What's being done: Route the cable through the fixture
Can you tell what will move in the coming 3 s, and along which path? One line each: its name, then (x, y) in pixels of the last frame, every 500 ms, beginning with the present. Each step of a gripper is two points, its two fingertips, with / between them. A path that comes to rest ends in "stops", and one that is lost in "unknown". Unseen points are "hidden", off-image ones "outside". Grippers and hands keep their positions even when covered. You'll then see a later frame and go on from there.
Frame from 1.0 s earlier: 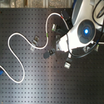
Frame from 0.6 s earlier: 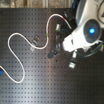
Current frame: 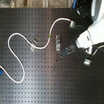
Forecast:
robot's right gripper: (87, 37)/(87, 37) (94, 35)/(95, 35) (93, 36)/(94, 35) (93, 42)/(93, 41) (89, 43)/(90, 42) (84, 44)/(84, 43) (79, 42)/(79, 41)

